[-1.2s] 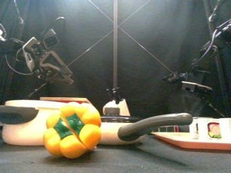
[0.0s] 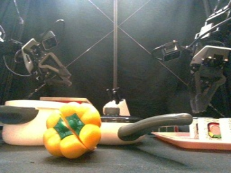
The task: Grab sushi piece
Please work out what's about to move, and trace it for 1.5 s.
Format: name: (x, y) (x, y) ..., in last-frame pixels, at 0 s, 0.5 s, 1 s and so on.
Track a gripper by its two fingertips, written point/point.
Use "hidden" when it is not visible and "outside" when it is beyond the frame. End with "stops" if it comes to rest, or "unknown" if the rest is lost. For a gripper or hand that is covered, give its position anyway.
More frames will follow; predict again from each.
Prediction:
right gripper: (198, 112)/(193, 111) (198, 119)/(190, 116) (204, 126)/(189, 121) (209, 131)/(191, 125)

